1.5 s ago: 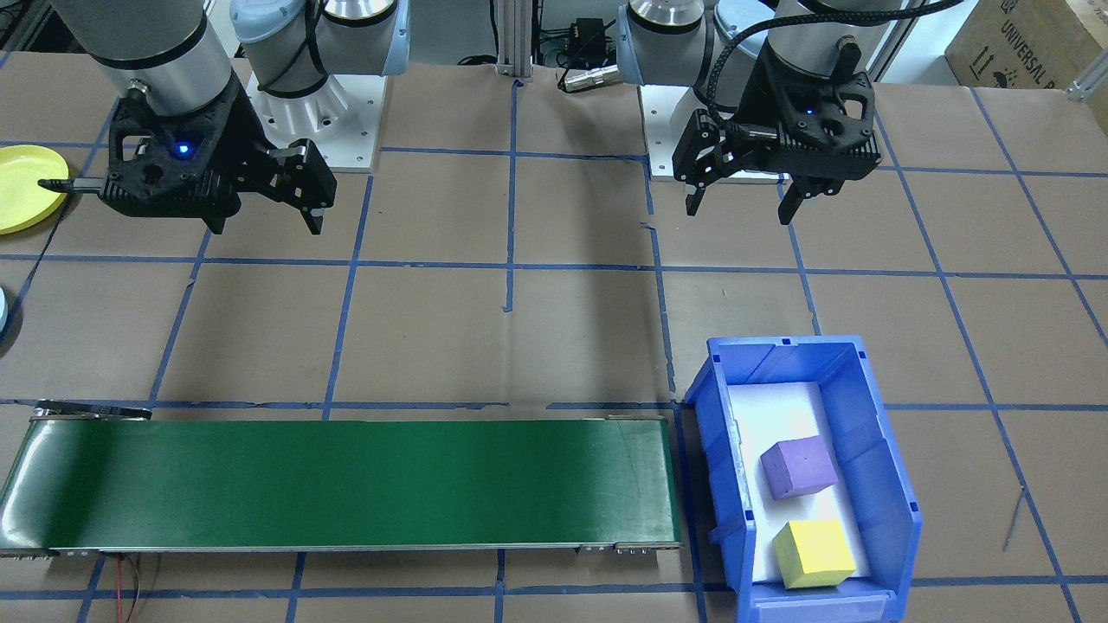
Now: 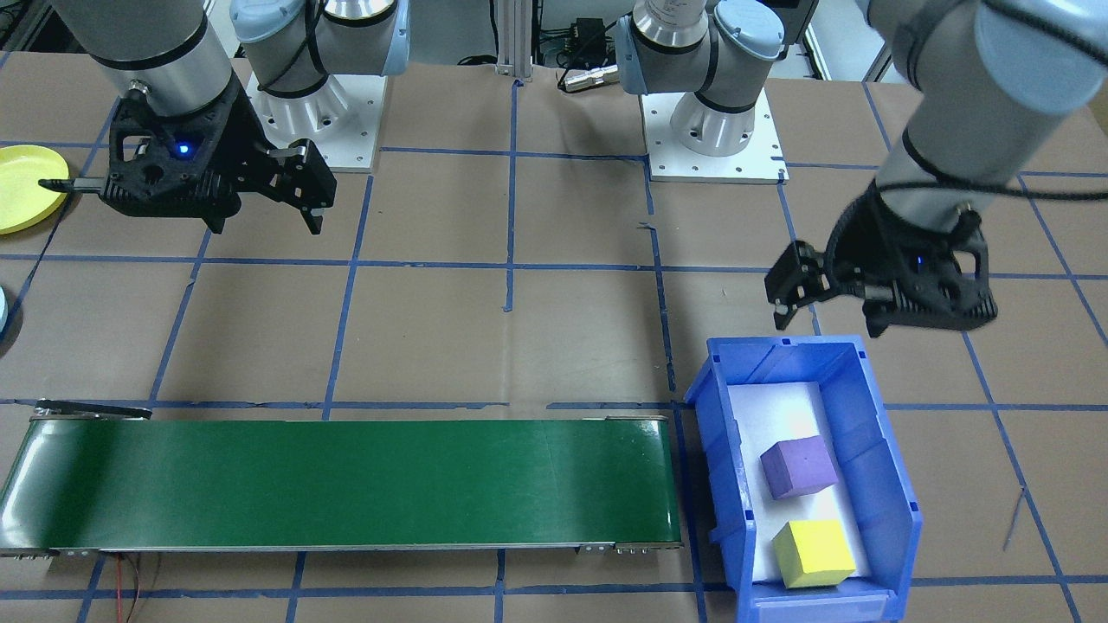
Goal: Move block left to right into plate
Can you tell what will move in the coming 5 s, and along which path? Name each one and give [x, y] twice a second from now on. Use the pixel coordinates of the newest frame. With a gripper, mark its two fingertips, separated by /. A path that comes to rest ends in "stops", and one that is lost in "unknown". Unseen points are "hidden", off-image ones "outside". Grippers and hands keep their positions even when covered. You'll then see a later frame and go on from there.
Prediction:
yellow block: [814, 552] [814, 552] [814, 552] [814, 552] [813, 544] [802, 486] [655, 467] [588, 464] [564, 471] [538, 476] [508, 476]
left gripper: [218, 232]/[317, 234] [218, 232]/[317, 234] [218, 232]/[317, 234] [218, 232]/[317, 234] [218, 232]/[317, 234] [218, 232]/[317, 234] [216, 233]/[314, 235] [174, 239]/[274, 239] [111, 247]/[213, 243] [54, 266]/[156, 258] [24, 332]/[119, 321]
right gripper: [779, 327]/[874, 336] [786, 436]/[875, 452] [793, 539]/[875, 561] [791, 553]/[865, 566] [789, 556]/[856, 563] [777, 496]/[848, 503] [627, 481]/[690, 485] [618, 472]/[687, 479] [684, 467]/[767, 479] [743, 463]/[834, 479] [763, 466]/[839, 480]

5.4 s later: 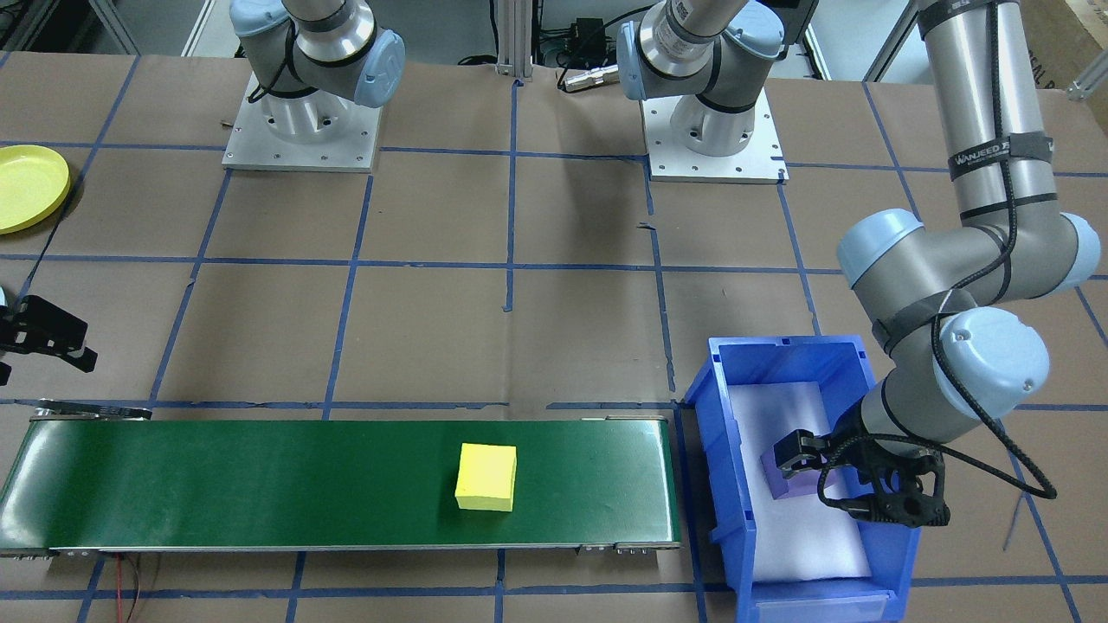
yellow block: [485, 476] [457, 476] [430, 477] [403, 478] [374, 478] [346, 478] [317, 478] [287, 478] [256, 478] [227, 478] [197, 478]
purple block: [798, 466] [807, 471] [816, 477] [825, 483] [716, 467] [632, 459] [617, 472] [588, 472] [557, 472] [529, 472] [500, 472]
left gripper: [2, 382]/[90, 369] [18, 394]/[104, 382] [35, 405]/[117, 395] [51, 417]/[131, 408] [53, 417]/[133, 408] [54, 417]/[133, 409] [54, 417]/[133, 410] [51, 427]/[130, 422] [48, 438]/[126, 434] [57, 442]/[130, 444] [66, 448]/[135, 452]
right gripper: [779, 469]/[843, 481] [786, 474]/[850, 485] [793, 479]/[857, 489] [800, 484]/[864, 493] [687, 469]/[751, 479] [601, 460]/[666, 471] [586, 464]/[654, 477] [617, 372]/[697, 386] [652, 274]/[745, 288] [666, 238]/[762, 250] [669, 231]/[764, 242]

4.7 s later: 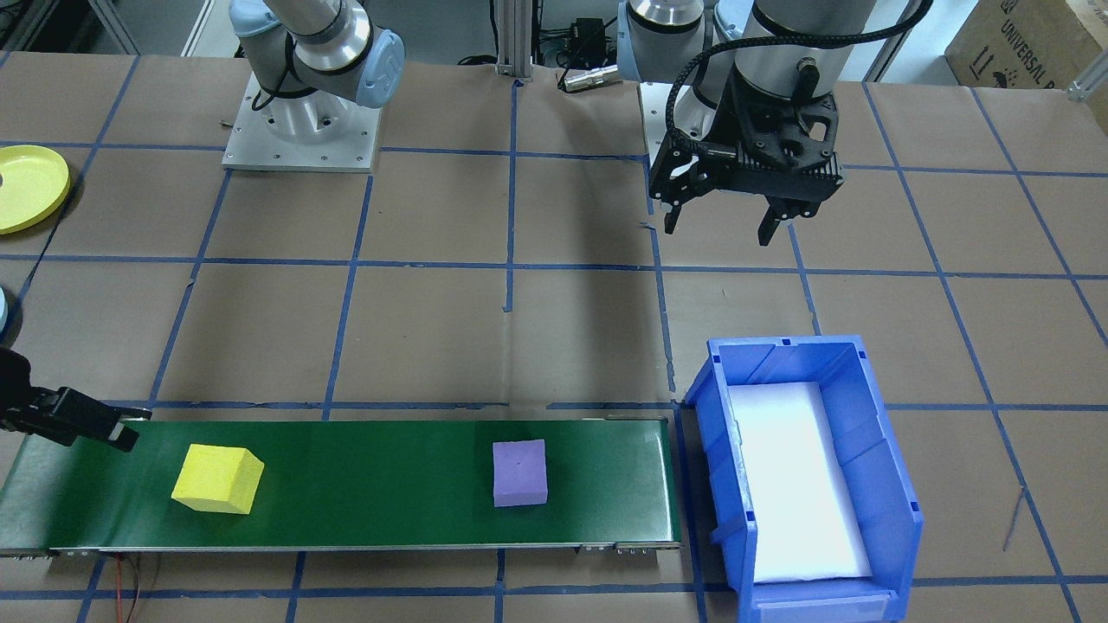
yellow block: [216, 478] [185, 479] [154, 479] [124, 479] [95, 479] [65, 473] [50, 471] hidden hidden hidden hidden
purple block: [519, 472] [488, 472] [458, 472] [429, 472] [402, 472] [378, 472] [349, 473] [316, 474] [287, 474] [260, 474] [230, 474]
left gripper: [62, 443]/[133, 447] [68, 450]/[135, 455] [69, 459]/[136, 464] [65, 469]/[135, 475] [57, 477]/[129, 484] [31, 473]/[98, 481] [17, 471]/[81, 479] outside outside outside outside

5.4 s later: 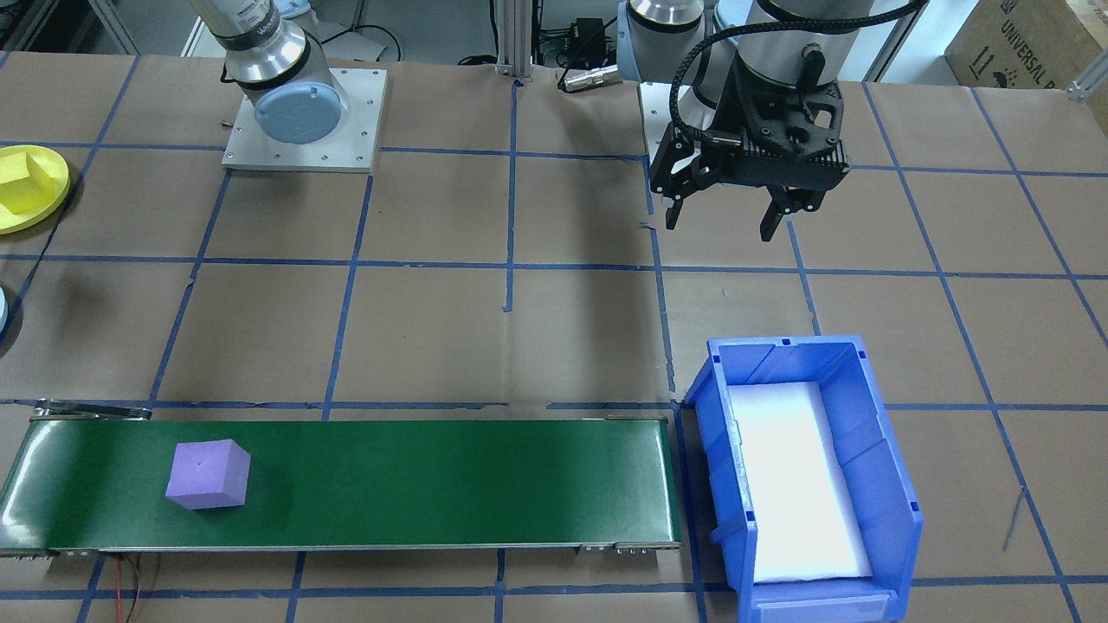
purple block: [208, 474] [179, 474] [151, 474] [120, 474] [88, 474] [56, 474] [40, 474] hidden hidden hidden hidden
left gripper: outside outside [0, 436]/[22, 431] [2, 443]/[31, 439] [5, 455]/[48, 456] [9, 468]/[64, 473] [10, 474]/[73, 481] outside outside outside outside

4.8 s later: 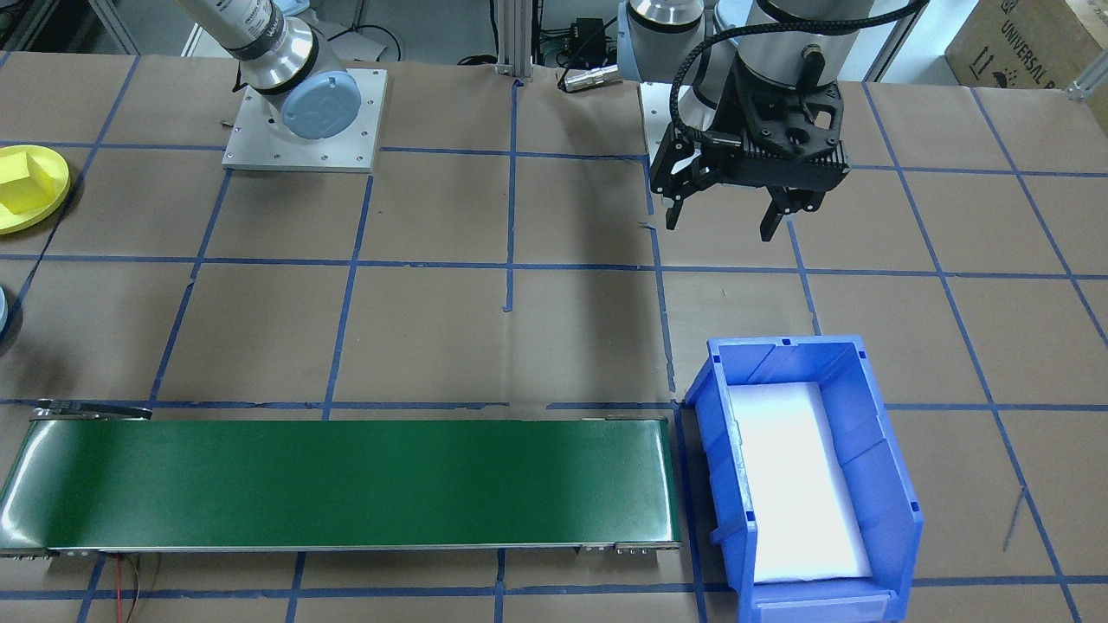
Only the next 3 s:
left gripper: outside outside [94, 258]/[189, 267] [147, 238]/[246, 245] [206, 217]/[308, 222] [201, 221]/[304, 226] [197, 225]/[301, 230]

